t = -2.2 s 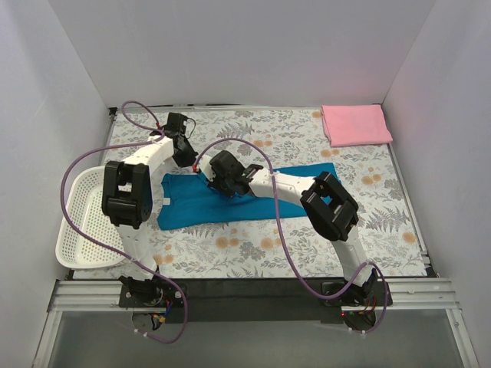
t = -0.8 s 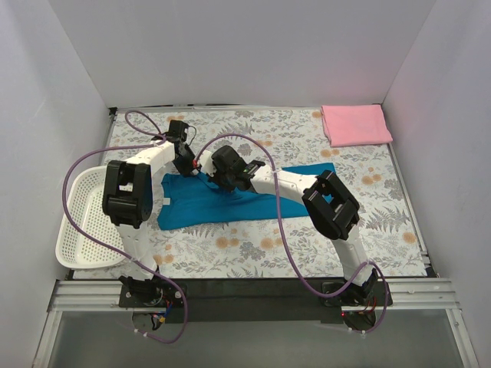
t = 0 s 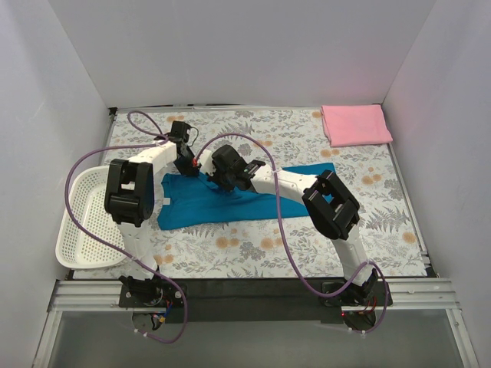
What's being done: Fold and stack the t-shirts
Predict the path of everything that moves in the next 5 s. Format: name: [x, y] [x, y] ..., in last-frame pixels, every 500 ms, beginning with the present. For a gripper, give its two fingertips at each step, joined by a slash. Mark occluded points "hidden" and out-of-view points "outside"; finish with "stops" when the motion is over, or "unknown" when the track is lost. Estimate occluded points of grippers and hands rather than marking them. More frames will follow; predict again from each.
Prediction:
robot's left gripper: [196, 175]/[198, 175] [194, 172]/[195, 171] [195, 170]/[197, 168] [197, 169]/[198, 168] [192, 165]/[194, 164] [189, 164]/[190, 164] [187, 167]/[188, 167] [187, 171]/[188, 170] [185, 178]/[187, 177] [184, 193]/[186, 192] [179, 192]/[184, 189]
robot's right gripper: [221, 182]/[221, 182] [223, 180]/[223, 180] [224, 180]/[224, 180] [224, 179]/[224, 179] [225, 176]/[225, 176] [223, 175]/[223, 175] [223, 177]/[223, 177] [225, 180]/[225, 180] [224, 190]/[224, 190] [225, 203]/[225, 201] [223, 201]/[225, 198]

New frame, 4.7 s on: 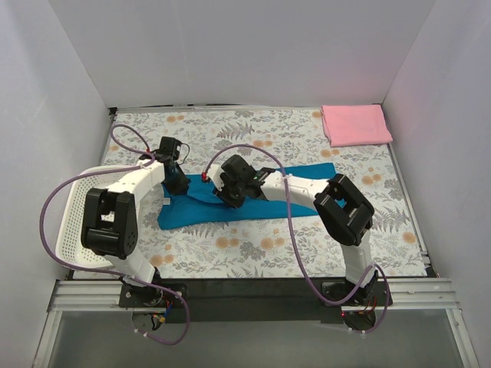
teal t-shirt: [248, 195] [248, 195] [248, 195] [249, 195] [250, 203] [255, 212] [255, 217] [261, 203] [268, 187] stops
robot's left gripper: [184, 193]/[186, 193] [179, 186]/[183, 184] [191, 203]/[194, 201] [178, 211]/[183, 208] [181, 189]/[186, 186] [177, 172]/[194, 164] [159, 184]/[177, 174] [170, 193]/[188, 184] [178, 195]/[196, 187] [192, 203]/[210, 197] [204, 227]/[221, 219]
robot's right gripper: [226, 205]/[227, 203] [224, 199]/[225, 197] [229, 201]/[231, 200] [276, 194]/[280, 192] [277, 221]/[281, 220] [246, 217]/[250, 215] [210, 190]/[213, 187] [225, 165]/[229, 163] [245, 143]/[251, 142] [279, 203]/[282, 202] [264, 253]/[266, 252]

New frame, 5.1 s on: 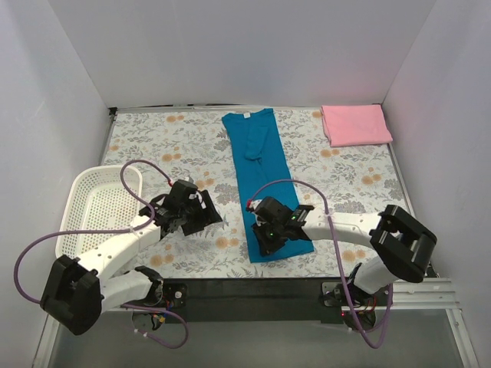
teal t-shirt: [266, 186] [258, 193] [258, 193] [258, 193] [258, 193] [258, 193] [258, 194] [255, 206] [253, 198] [251, 183] [251, 178]
robot's left gripper: [204, 228]/[222, 219] [199, 236]/[218, 227] [214, 254]/[231, 249] [217, 255]/[235, 251] [217, 258]/[235, 255] [219, 261]/[233, 259] [225, 262]/[232, 261] [228, 271]/[230, 270] [229, 255]/[231, 255] [224, 199]/[226, 199] [221, 184]/[223, 183]
robot's right gripper: [262, 254]/[264, 252] [239, 263]/[244, 259] [278, 253]/[289, 248] [286, 260]/[296, 256] [290, 260]/[293, 260] [290, 260]/[290, 260] [290, 260]/[290, 260] [290, 268]/[290, 268] [290, 259]/[290, 259] [284, 201]/[284, 201] [282, 181]/[282, 181]

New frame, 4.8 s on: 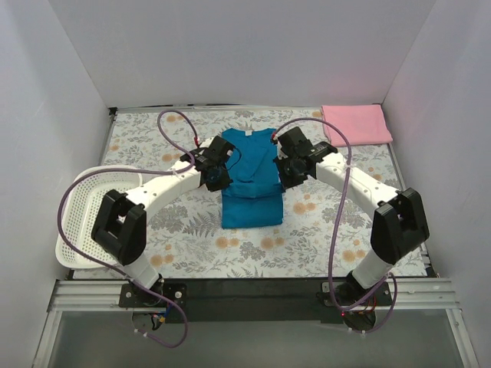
teal t-shirt: [251, 179] [251, 177] [251, 177] [251, 177] [251, 177] [248, 184] [247, 188] stops
robot's left gripper: [223, 187]/[225, 187] [221, 185]/[223, 185] [222, 183]/[226, 182] [226, 190]/[234, 187] [232, 219]/[237, 218] [229, 227]/[234, 225] [226, 227]/[232, 224] [224, 232]/[228, 230] [218, 234]/[221, 230] [207, 234]/[217, 225] [204, 234]/[215, 225]
robot's right gripper: [283, 188]/[283, 188] [282, 185]/[282, 185] [282, 183]/[283, 183] [272, 188]/[273, 187] [254, 197]/[254, 197] [250, 177]/[250, 177] [258, 177]/[262, 176] [266, 231]/[269, 232] [272, 230]/[274, 233] [234, 225]/[236, 225] [232, 235]/[235, 236]

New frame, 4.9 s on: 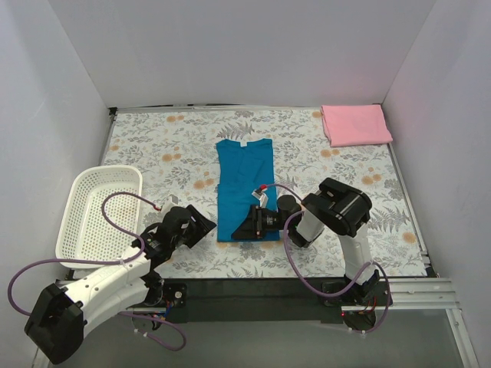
robot's left gripper: [205, 233]/[215, 224] [203, 235]/[215, 225] [203, 233]/[216, 224] [204, 232]/[218, 223] [207, 235]/[222, 227] [208, 236]/[225, 229] [210, 239]/[227, 234] [210, 244]/[227, 240] [215, 241]/[226, 238] [219, 240]/[225, 239] [224, 245]/[226, 244]
robot's right gripper: [231, 236]/[234, 237] [239, 228]/[242, 228] [255, 233]/[258, 234] [270, 221]/[278, 220] [274, 236]/[284, 234] [273, 239]/[282, 237] [273, 239]/[280, 236] [275, 238]/[275, 238] [275, 239]/[275, 239] stops

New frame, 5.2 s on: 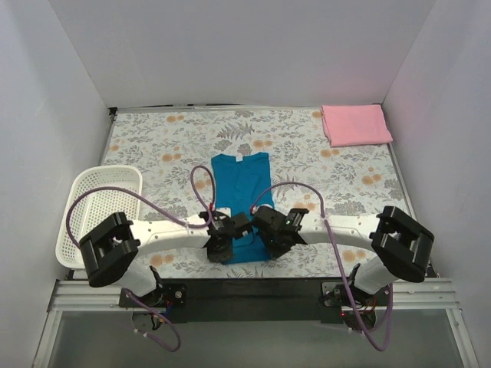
teal t-shirt: [243, 209] [245, 217] [246, 220] [246, 213] [246, 208] [245, 208] [244, 206] [243, 205] [243, 204] stops
robot's left gripper: [222, 262]/[224, 262] [224, 280]/[226, 280] [226, 233]/[228, 232] [222, 200]/[224, 200] [218, 189]/[220, 189] [218, 196]/[219, 195] [208, 194]/[218, 188] [218, 195]/[226, 191] [219, 183]/[223, 179] [217, 177]/[223, 172] [226, 223]/[232, 219]
robot's right gripper: [273, 257]/[273, 257] [279, 279]/[279, 279] [273, 231]/[273, 231] [272, 199]/[272, 199] [272, 189]/[272, 189] [270, 187]/[270, 187] [272, 186]/[277, 184] [257, 184]/[262, 183] [252, 180]/[255, 181] [260, 178]/[262, 180] [259, 212]/[260, 214]

